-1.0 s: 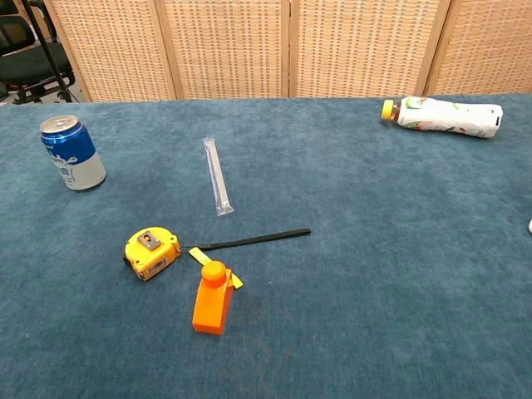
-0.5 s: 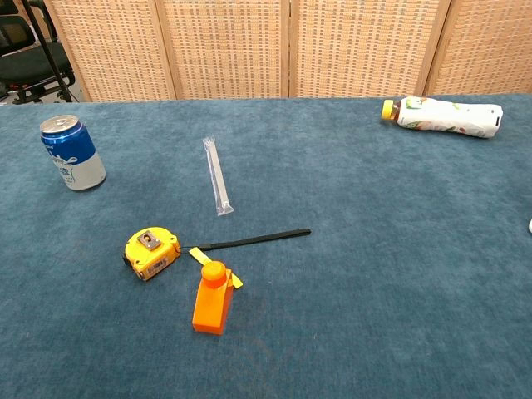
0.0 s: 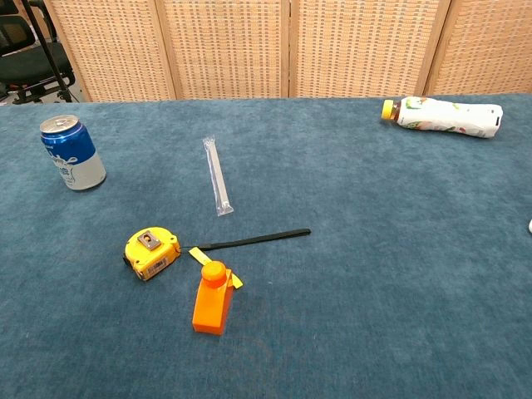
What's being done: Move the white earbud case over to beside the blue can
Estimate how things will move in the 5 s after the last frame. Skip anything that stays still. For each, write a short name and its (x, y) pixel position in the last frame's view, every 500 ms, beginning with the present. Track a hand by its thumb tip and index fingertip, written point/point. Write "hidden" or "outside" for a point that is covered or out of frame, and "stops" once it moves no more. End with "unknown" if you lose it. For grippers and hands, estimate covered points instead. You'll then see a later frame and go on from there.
white earbud case: (530, 229) (530, 229) (530, 226) (526, 213) (482, 184) (362, 159) (321, 188) (305, 199) stops
left robot hand: outside outside outside outside outside outside outside outside (3, 155)/(55, 37) (134, 174)/(183, 68) (262, 202)/(293, 122)
right robot hand: outside outside outside (530, 226)/(514, 200) (490, 198)/(467, 170) (368, 173)/(352, 147) (326, 196)/(302, 135) (401, 159)/(372, 66) outside outside outside

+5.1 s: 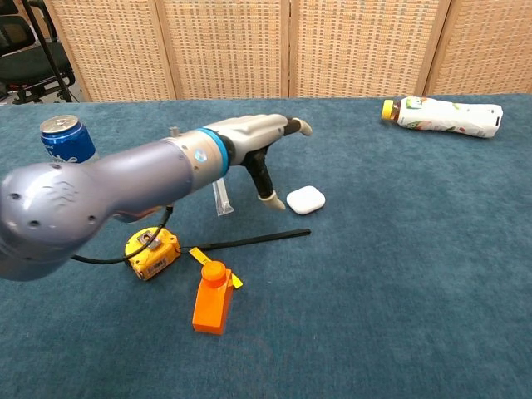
white earbud case: (305, 199) (305, 199) (305, 199) (304, 196) (300, 179) (293, 141) (198, 112) (79, 148) (16, 184) (40, 202) (56, 208)
left robot hand: (283, 207)/(309, 133) (314, 214)/(330, 158) (316, 213)/(322, 174) (319, 205)/(321, 187) (315, 184)/(314, 176) (306, 145)/(305, 140) (211, 117)/(208, 113) (85, 156)/(82, 153) (21, 194)/(17, 191) (48, 211)/(46, 205) (54, 223)/(62, 201)

